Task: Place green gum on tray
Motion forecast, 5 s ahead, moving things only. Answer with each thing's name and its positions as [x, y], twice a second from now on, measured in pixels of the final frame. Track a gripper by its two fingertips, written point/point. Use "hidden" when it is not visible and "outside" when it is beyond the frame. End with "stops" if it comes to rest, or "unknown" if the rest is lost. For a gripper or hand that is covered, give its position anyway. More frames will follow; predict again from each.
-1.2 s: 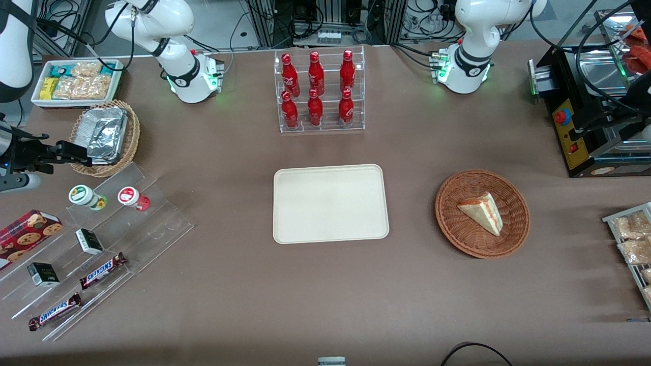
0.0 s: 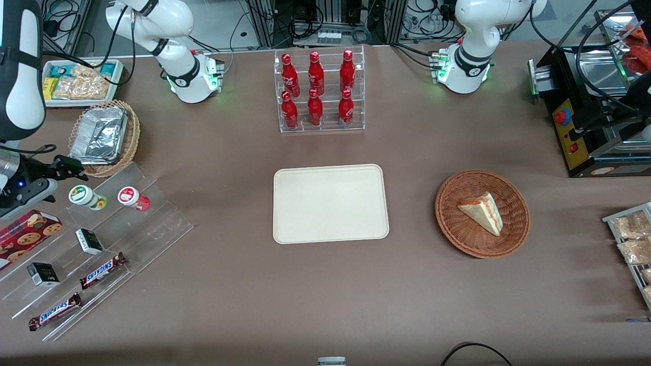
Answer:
green gum bottle with white lid: [87, 197] [87, 197] [87, 197] [87, 197] [87, 197] [113, 196] [182, 198] [234, 200] hidden hidden hidden
gripper: [55, 199]/[85, 180] [60, 205]/[86, 182] [69, 205]/[94, 183] [79, 205]/[98, 188] [80, 203]/[96, 190] [103, 202]/[120, 189] [172, 199]/[189, 190] [242, 201]/[260, 196] [288, 206]/[306, 204] [311, 202]/[328, 200] [317, 203]/[333, 201]

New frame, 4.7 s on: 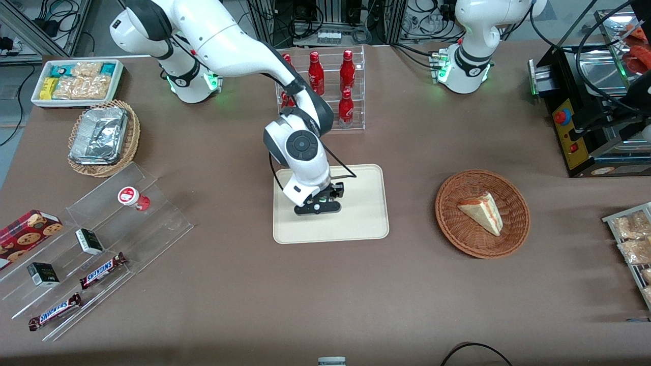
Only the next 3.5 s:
gripper: [316, 201]/[333, 200] [316, 203]/[332, 202] [314, 205]/[341, 201] [310, 209]/[337, 202] [278, 212]/[306, 201] [213, 223]/[244, 212] [144, 223]/[175, 217] [104, 191]/[136, 187]

